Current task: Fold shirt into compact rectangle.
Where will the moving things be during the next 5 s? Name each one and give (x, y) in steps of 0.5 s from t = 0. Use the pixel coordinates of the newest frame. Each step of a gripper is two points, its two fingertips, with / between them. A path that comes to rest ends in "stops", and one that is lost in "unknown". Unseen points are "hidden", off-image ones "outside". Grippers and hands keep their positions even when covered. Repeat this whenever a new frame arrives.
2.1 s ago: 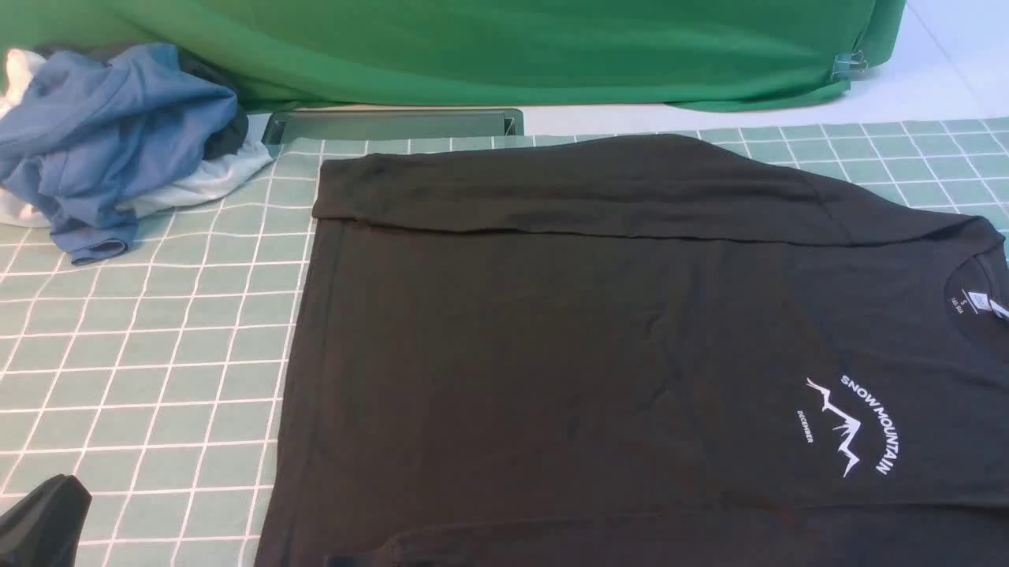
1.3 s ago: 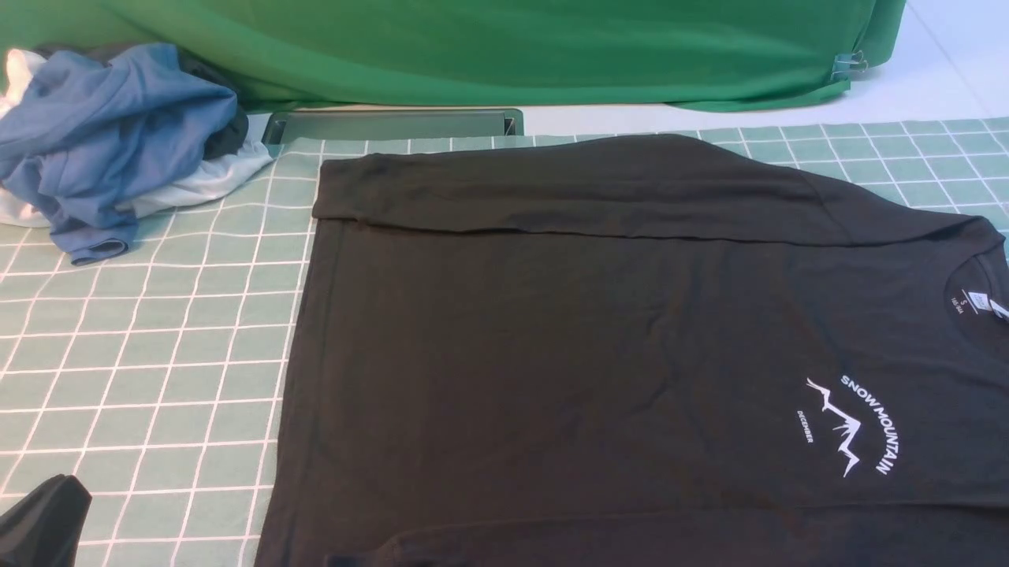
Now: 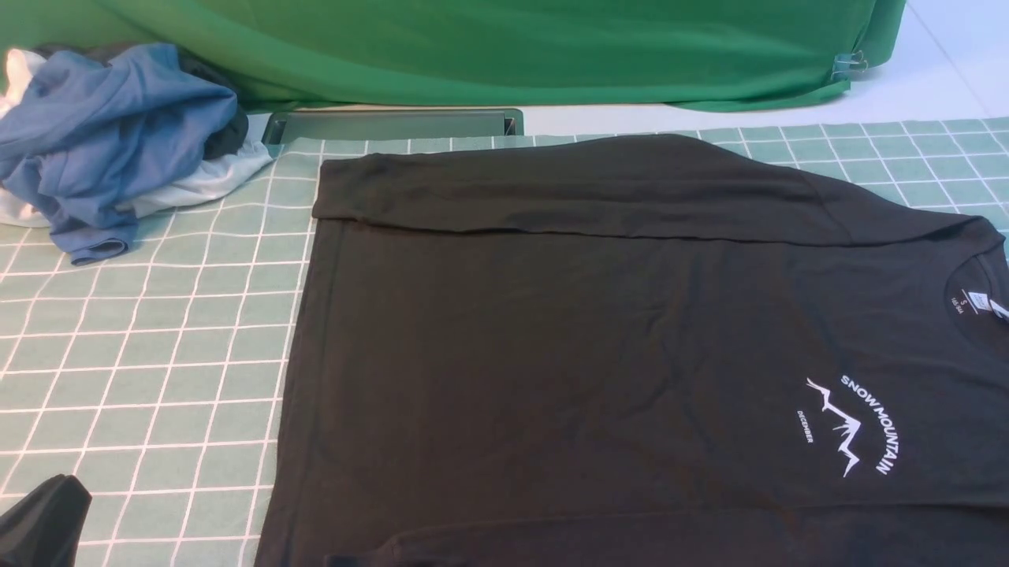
robot's left gripper: (61, 494)/(64, 493) (53, 491)/(56, 491) (97, 465)/(96, 463) outside (268, 535)/(271, 533) outside (315, 558)/(367, 548) outside/(377, 564) (334, 545)/(338, 544) (316, 304)/(320, 302) (339, 271)/(343, 269)

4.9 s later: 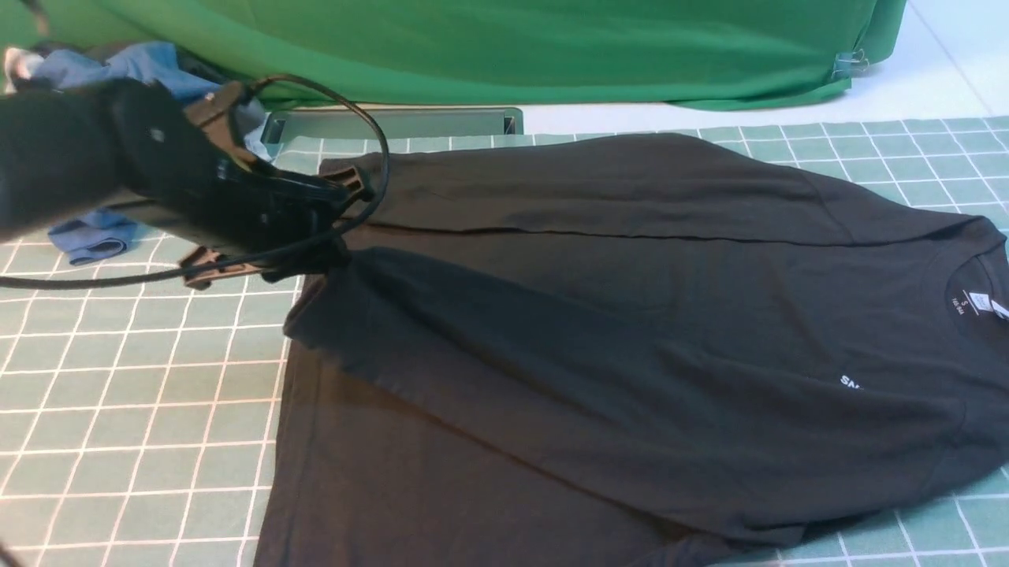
robot's left gripper: (334, 259)/(338, 257) (274, 192)/(307, 171) (297, 198)/(339, 181) (325, 188)/(349, 178) (347, 236)/(368, 222) (361, 211)/(379, 194) (371, 219)/(373, 217) (348, 174)/(351, 172) (331, 340)/(335, 339) (300, 352)/(337, 342) (254, 455)/(313, 439)

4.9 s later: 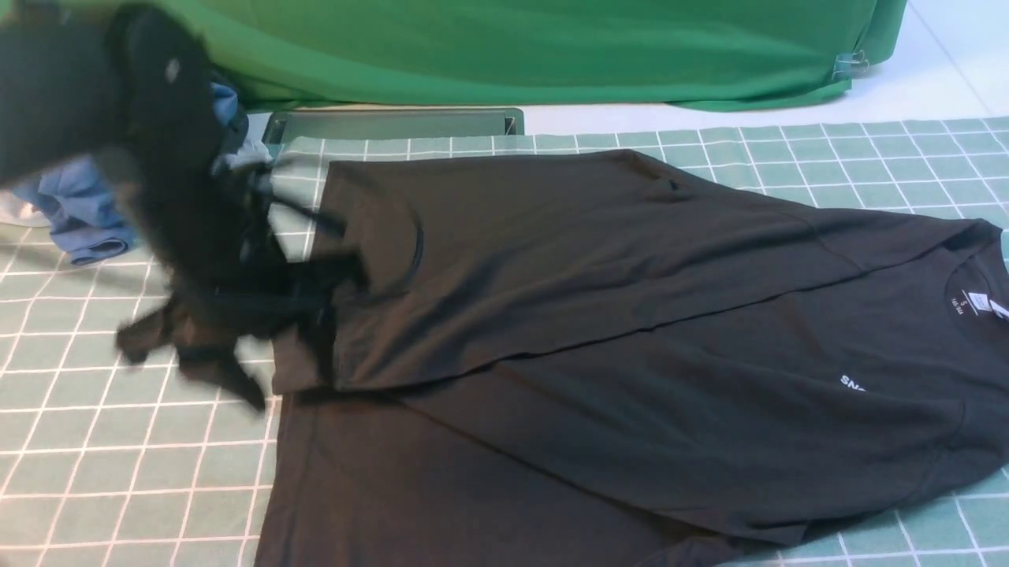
dark long-sleeve shirt: (624, 367) (624, 367) (624, 367) (624, 367) (624, 367) (624, 367) (624, 366) (624, 369) (622, 390) (624, 405) (621, 351)
robot's left gripper: (269, 397)/(325, 380) outside outside outside outside outside (240, 560)/(243, 559) (245, 561)/(248, 560) outside outside (333, 261)/(336, 260)
robot's right gripper: outside outside outside outside outside (989, 371)/outside outside/(845, 510) outside/(789, 528) outside/(792, 565) outside (787, 327)/(793, 322)

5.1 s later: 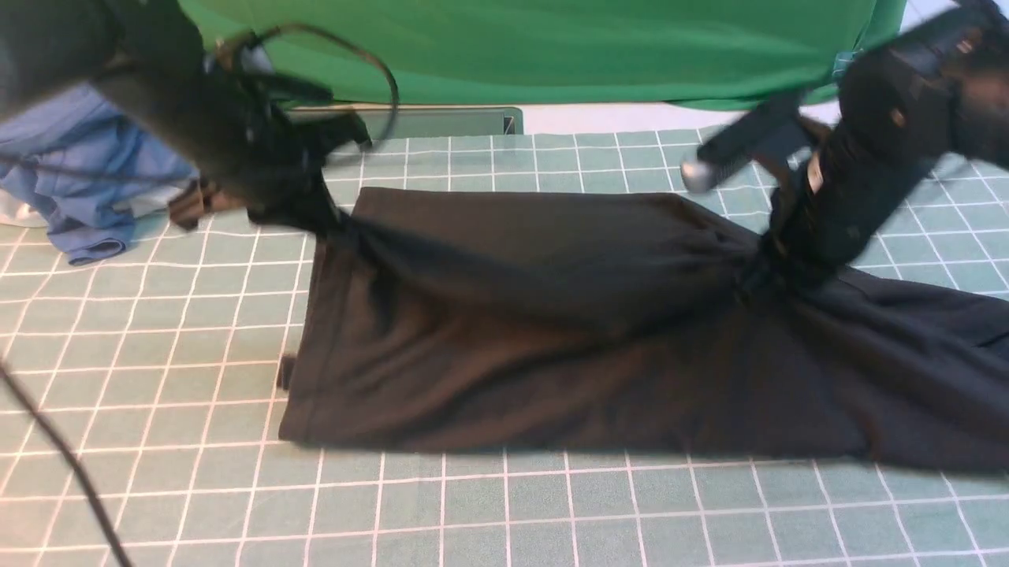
dark long-sleeve shirt: (620, 337) (625, 312) (627, 302) stops
robot's left gripper: (330, 224)/(333, 223) (352, 183)/(353, 182) (286, 97)/(321, 75) (328, 144)/(329, 143) (341, 208)/(378, 195) (377, 201)/(381, 200) (368, 161)/(369, 160) (306, 188)/(339, 173) (277, 141)/(330, 119) (280, 171)/(335, 147) (263, 283)/(319, 257)
robot's right gripper: (778, 286)/(784, 282) (720, 219)/(729, 214) (789, 160)/(819, 137) (912, 79)/(916, 79) (938, 219)/(941, 218) (929, 200)/(933, 199) (930, 200)/(933, 199) (980, 234)/(984, 233) outside outside outside

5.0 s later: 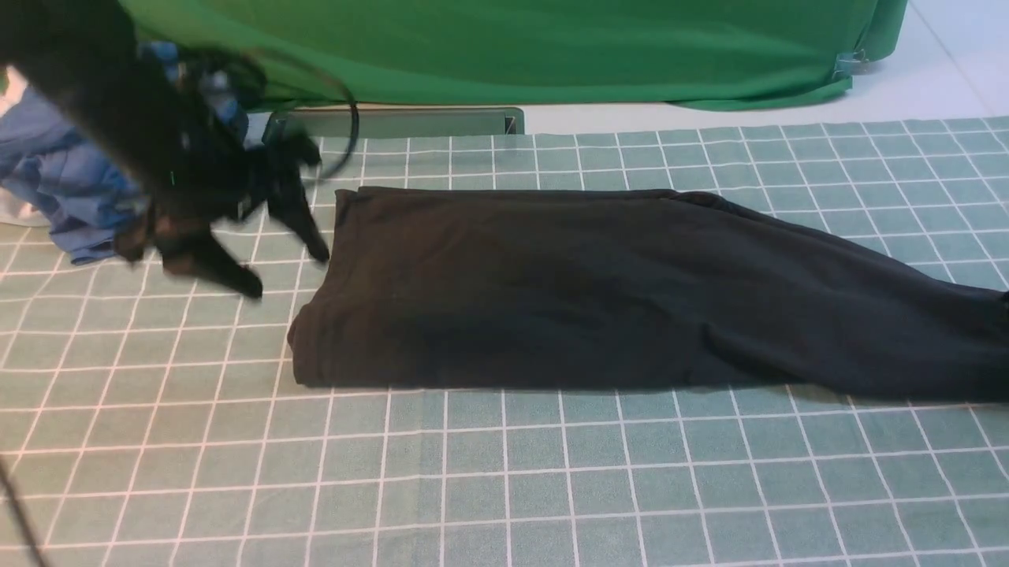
dark long-sleeve shirt: (624, 301) (624, 301) (626, 329) (613, 389) (654, 395) (665, 397) (618, 397) (583, 398) stops
robot's left gripper: (263, 283)/(319, 257) (296, 381)/(345, 361) (307, 412)/(310, 412) (268, 499)/(274, 497) (237, 387)/(314, 364) (226, 290)/(299, 273) (235, 256)/(297, 238) (242, 254)/(303, 233) (245, 253)/(305, 232) (258, 260)/(318, 235) (275, 264)/(296, 256)
robot's right gripper: outside outside outside outside outside outside (593, 259)/(606, 259) (358, 382)/(407, 376) (675, 250)/(680, 248) outside outside

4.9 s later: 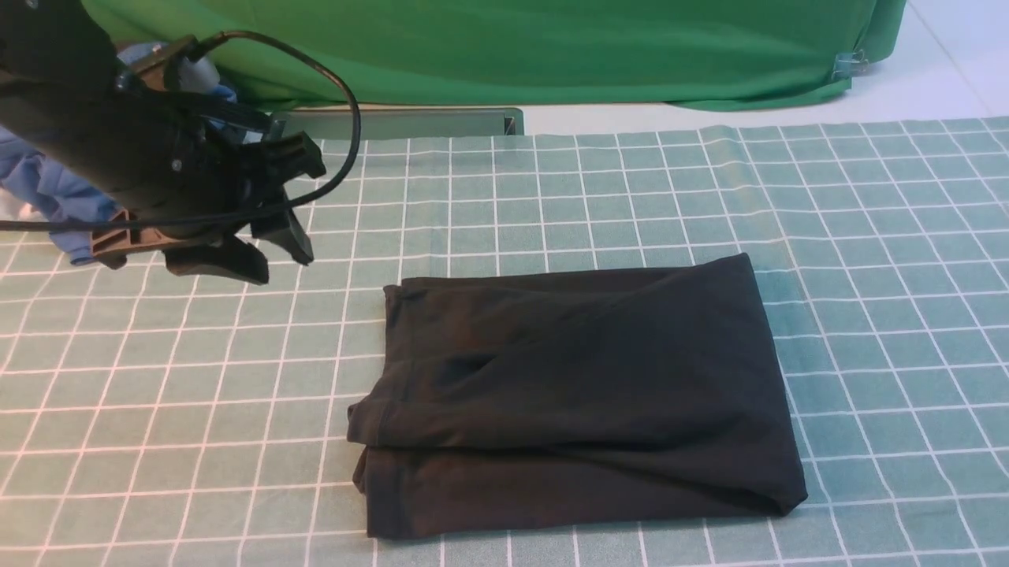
robot's left gripper: (268, 266)/(303, 252) (282, 260)/(284, 259) (283, 260)/(285, 259) (284, 276)/(287, 275) (296, 303)/(298, 302) (279, 286)/(282, 285) (341, 411)/(343, 411) (155, 378)/(157, 378) (144, 385)/(147, 386) (46, 430)/(49, 430) (66, 486)/(69, 486)

